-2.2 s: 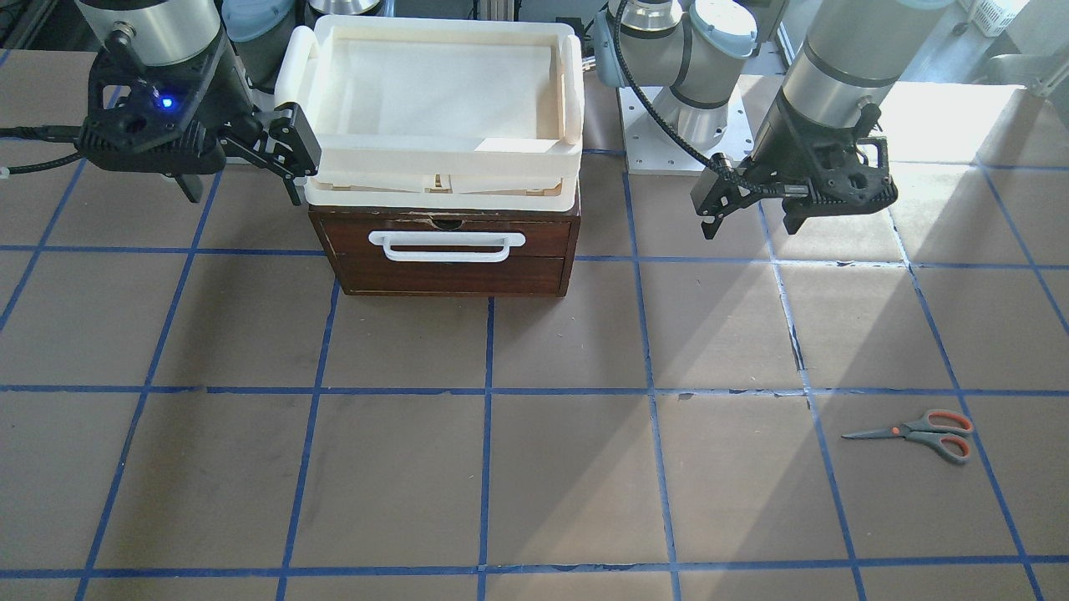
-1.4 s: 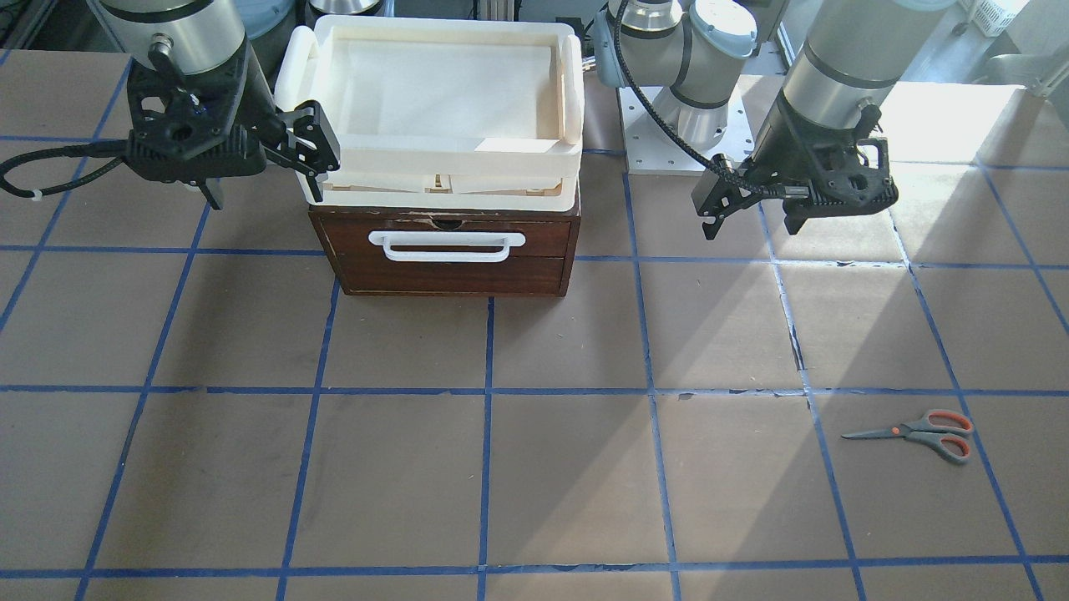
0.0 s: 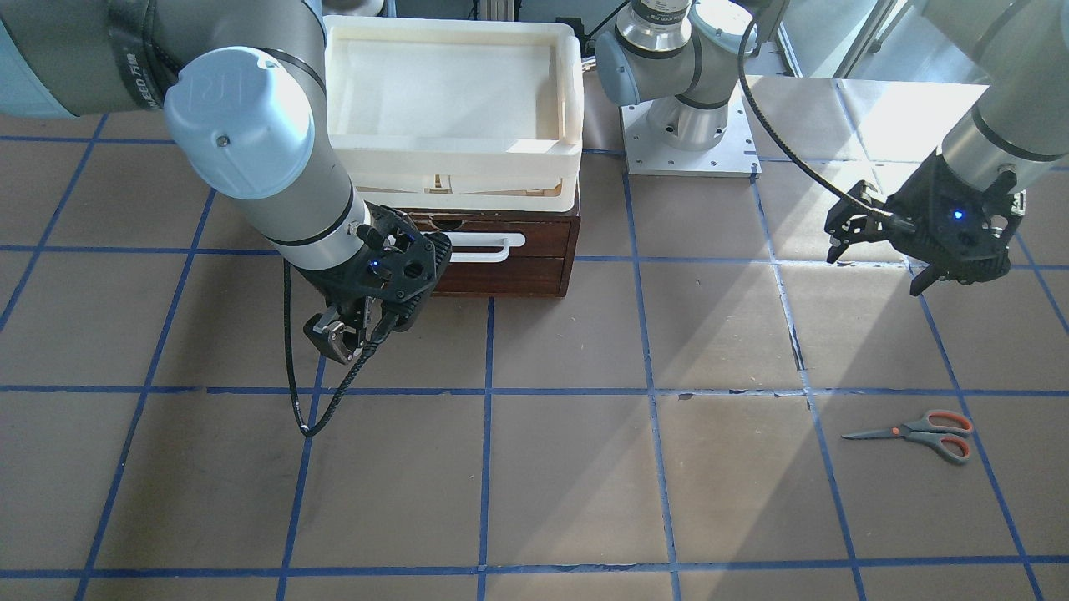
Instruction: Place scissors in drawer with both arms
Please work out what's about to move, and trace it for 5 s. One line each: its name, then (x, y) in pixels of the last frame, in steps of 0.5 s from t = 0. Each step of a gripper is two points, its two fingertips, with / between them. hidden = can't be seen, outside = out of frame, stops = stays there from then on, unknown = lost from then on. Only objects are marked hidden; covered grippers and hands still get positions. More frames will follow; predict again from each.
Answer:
scissors with orange-grey handles: (922, 434) (922, 434) (922, 434) (922, 434) (922, 434) (922, 434) (922, 435) (922, 436) (927, 436) (928, 420) (928, 404)
robot's left gripper: (916, 302)/(844, 267) (945, 350)/(883, 302) (964, 405)/(913, 351) (957, 436)/(919, 379) (940, 452)/(911, 396) (923, 460)/(902, 412) (914, 463)/(894, 416) (907, 453)/(896, 427) (912, 452)/(903, 429) (916, 439)/(907, 415) (923, 418)/(915, 393)
robot's right gripper: (409, 271)/(374, 339) (436, 249)/(418, 317) (447, 247)/(448, 312) (444, 245)/(449, 308) (442, 242)/(446, 305) (440, 241)/(444, 303) (440, 245)/(444, 306) (441, 248)/(445, 309) (445, 257)/(449, 318) (449, 265)/(453, 326) (454, 282)/(458, 344)

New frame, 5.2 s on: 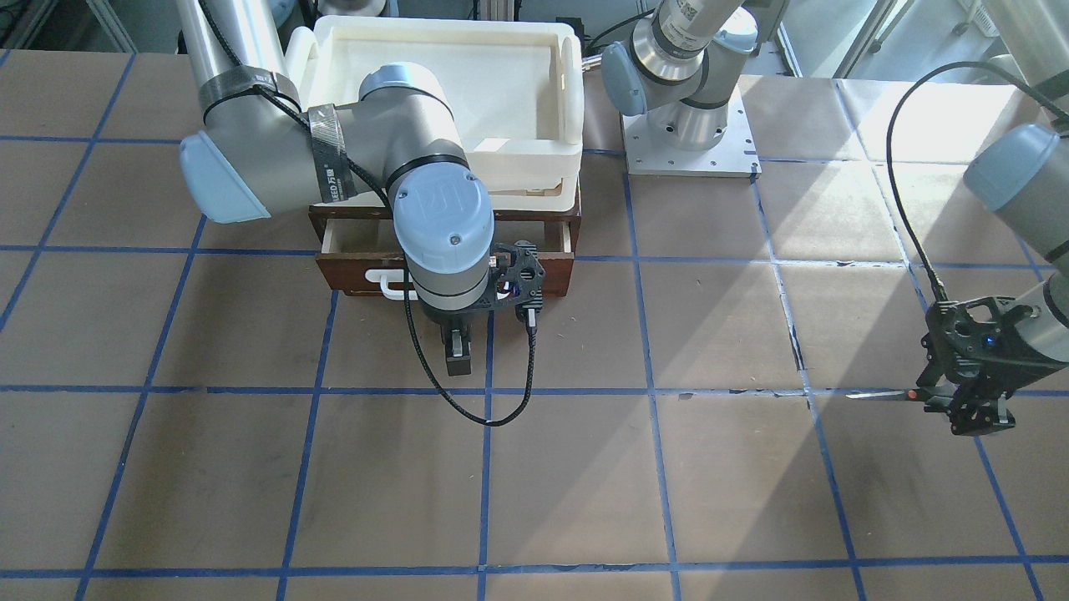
scissors with orange-grey handles: (929, 396) (917, 393) (915, 392) (914, 392) (914, 392) (913, 392) (911, 392) stops
wooden drawer with white handle: (444, 254) (444, 258) (444, 261) (443, 263) (443, 266) (443, 274) (443, 282) (442, 286) stops
robot's left gripper: (922, 415)/(913, 390) (912, 412)/(904, 387) (912, 412)/(904, 386) (911, 412)/(904, 386) (909, 412)/(902, 387) (909, 412)/(901, 387) (907, 413)/(900, 388) (905, 414)/(898, 388) stops
robot's right gripper: (452, 290)/(456, 353) (446, 299)/(448, 363) (449, 299)/(451, 363) (451, 308)/(454, 372) (454, 318)/(457, 383) (456, 331)/(458, 396) (453, 351)/(454, 418) (455, 364)/(456, 431) (454, 366)/(455, 435) (447, 370)/(446, 439) (447, 371)/(446, 439)

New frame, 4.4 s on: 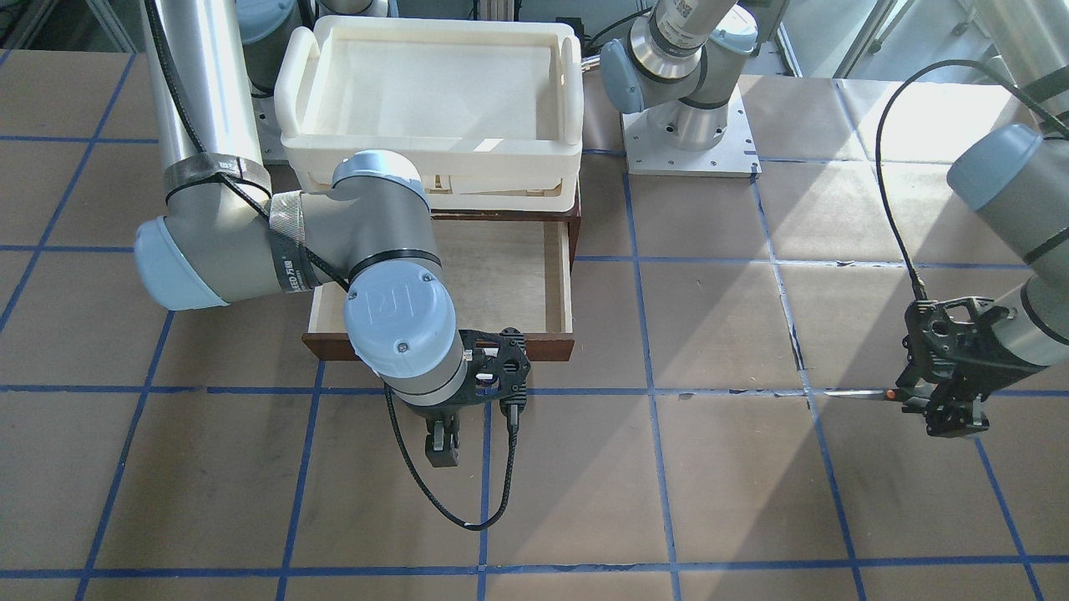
scissors with orange-grey handles: (905, 394) (904, 394) (903, 394) (901, 395) (887, 398) (867, 401) (765, 376) (637, 340) (570, 315) (538, 300) (515, 288)
robot's left gripper: (900, 415)/(893, 390) (898, 416)/(891, 390) (897, 416)/(890, 391) (895, 417)/(889, 392) (886, 419)/(879, 394) (838, 423)/(834, 396) (737, 407)/(736, 381) (615, 359)/(616, 333) (533, 320)/(535, 295) (494, 301)/(497, 277) (484, 289)/(486, 266)
robot's right gripper: (448, 370)/(447, 438) (447, 371)/(446, 439) (447, 370)/(445, 439) (446, 359)/(443, 430) (414, 299)/(391, 374) (346, 250)/(285, 318) (327, 215)/(236, 259) (306, 171)/(203, 191) (312, 155)/(213, 171) (306, 155)/(207, 166) (304, 151)/(205, 160)

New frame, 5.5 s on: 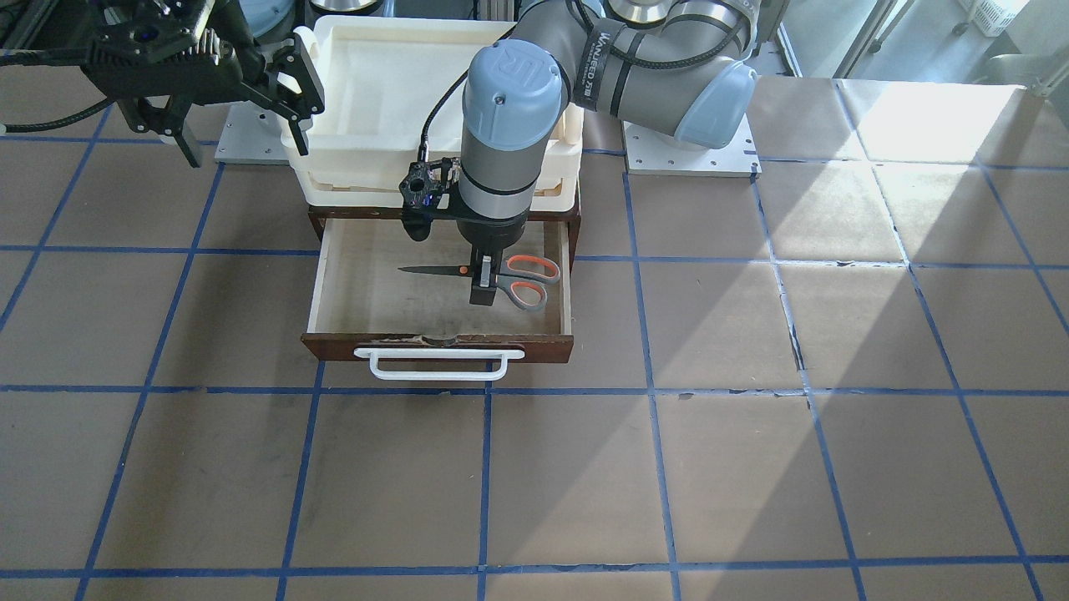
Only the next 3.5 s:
scissors with orange-grey handles: (491, 275) (491, 290) (491, 299) stops
robot's left gripper: (478, 287)/(481, 264) (478, 290)/(480, 267) (480, 302)/(478, 250) (519, 294)/(489, 236) (628, 289)/(557, 250) (759, 286)/(676, 273) (804, 270)/(724, 265) (801, 248)/(722, 245)
robot's right gripper: (303, 149)/(204, 157) (303, 149)/(204, 157) (303, 149)/(205, 158) (299, 157)/(200, 165) (301, 167)/(207, 174) (294, 171)/(198, 176) stops

